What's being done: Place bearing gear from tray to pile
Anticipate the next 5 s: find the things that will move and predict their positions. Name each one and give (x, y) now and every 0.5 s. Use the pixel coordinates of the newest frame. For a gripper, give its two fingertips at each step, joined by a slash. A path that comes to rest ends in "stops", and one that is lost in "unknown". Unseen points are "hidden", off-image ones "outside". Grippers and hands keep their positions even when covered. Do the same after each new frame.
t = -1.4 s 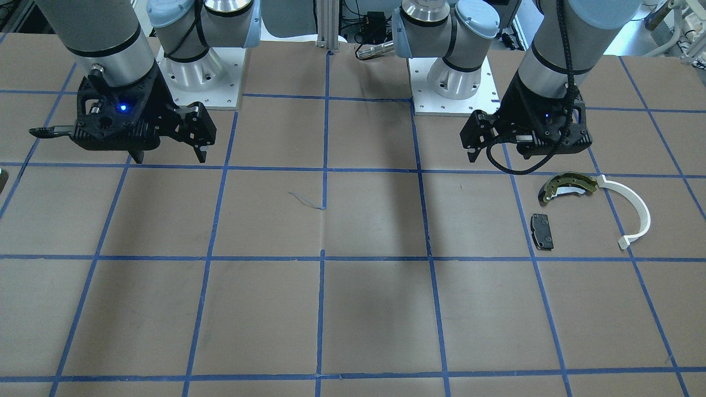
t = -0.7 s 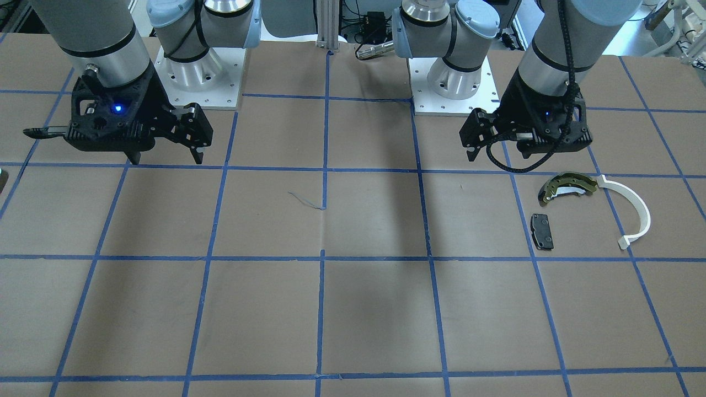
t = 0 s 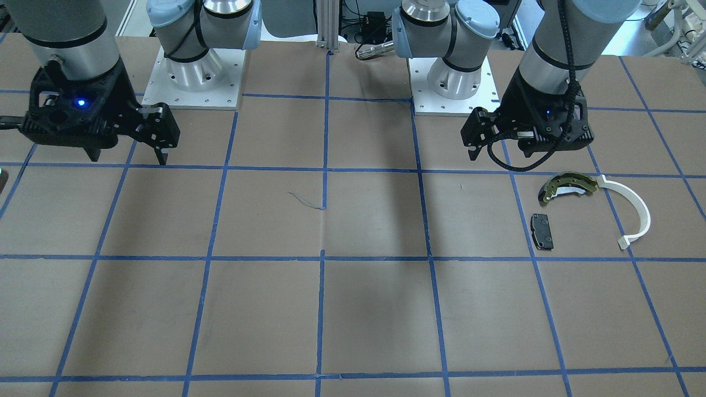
robot's right gripper: (158, 161)/(96, 157) (42, 175)/outside outside outside outside outside outside outside outside outside (173, 248)/(166, 249)

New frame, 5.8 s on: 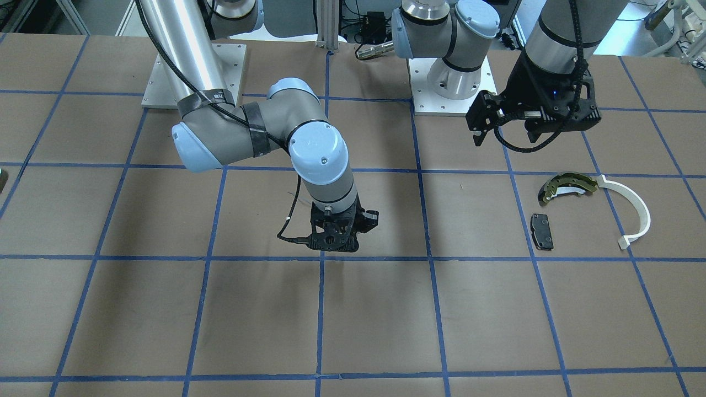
robot's left gripper: (529, 141)/(479, 144) (527, 144)/(478, 147) (515, 163)/(469, 166) (466, 206)/(421, 208) (420, 231)/(378, 230) (401, 248)/(361, 245) (386, 253)/(349, 249) (380, 250)/(349, 246) (377, 250)/(352, 247) (370, 250)/(360, 249) (424, 252)/(414, 251)
robot's right gripper: (354, 233)/(347, 233) (360, 235)/(333, 234) (261, 248)/(214, 250) (89, 247)/(31, 255) outside outside outside outside outside outside outside

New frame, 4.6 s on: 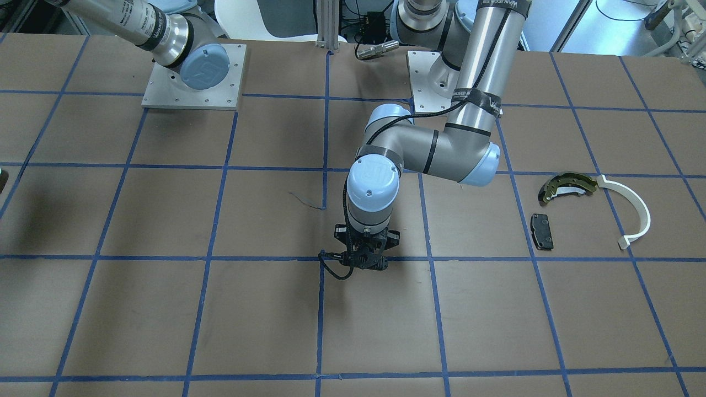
robot's left gripper: (372, 250)/(362, 249) (442, 251)/(431, 251) (541, 247)/(529, 247) (587, 239)/(576, 239) (582, 238)/(572, 237) (574, 229)/(565, 228) (573, 226)/(563, 225) (586, 228)/(559, 226) (620, 239)/(580, 239) (600, 249)/(557, 250) (548, 257)/(504, 256)
robot's right gripper: outside outside outside outside outside outside (111, 246)/(98, 248) (251, 237)/(239, 236) (342, 235)/(329, 234) (359, 239)/(328, 235) (328, 243)/(280, 238)

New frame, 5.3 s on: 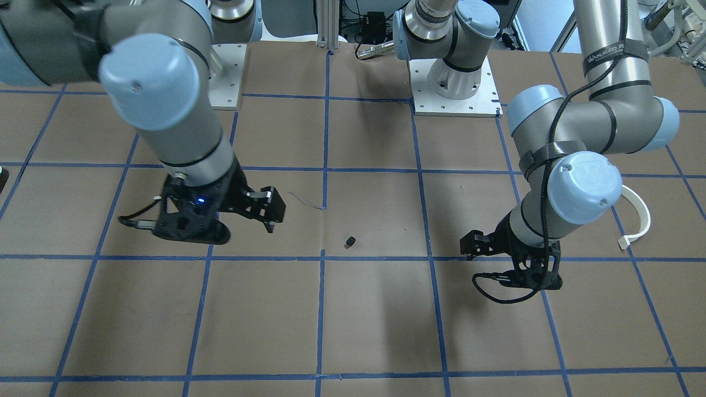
robot's left gripper: (513, 259)/(469, 256) (440, 254)/(399, 243) (392, 247)/(354, 231) (372, 253)/(337, 237) (363, 251)/(336, 237) (360, 249)/(338, 238) (353, 244)/(348, 242) (379, 249)/(374, 247) (497, 262)/(491, 260) (583, 255)/(577, 254) (591, 242)/(586, 242)
robot's right gripper: (268, 226)/(216, 222) (194, 176)/(134, 170) (191, 168)/(131, 164) (191, 167)/(129, 165) (192, 167)/(130, 165) (192, 167)/(130, 165) (192, 167)/(130, 165) (192, 169)/(131, 167) (176, 163)/(114, 158) (176, 152)/(115, 144) (185, 140)/(123, 137)

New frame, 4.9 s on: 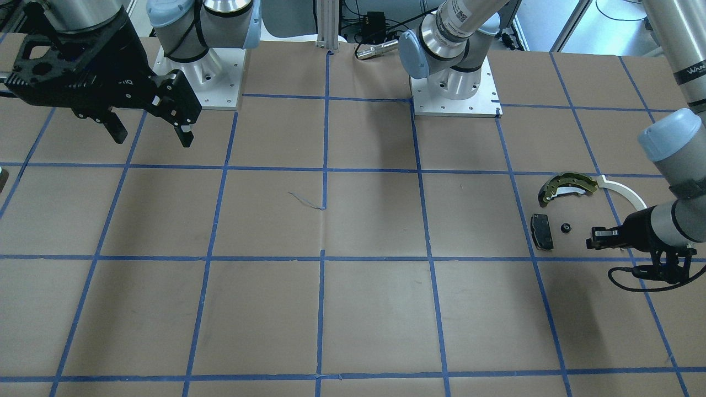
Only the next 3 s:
robot's left gripper: (594, 246)/(588, 245) (591, 236)/(586, 236) (575, 232)/(570, 231) (579, 231)/(573, 230) (591, 233)/(560, 229) stops
robot's right gripper: (187, 143)/(126, 139) (178, 120)/(112, 118) (177, 104)/(111, 102) (193, 112)/(133, 109) (191, 123)/(131, 120) stops

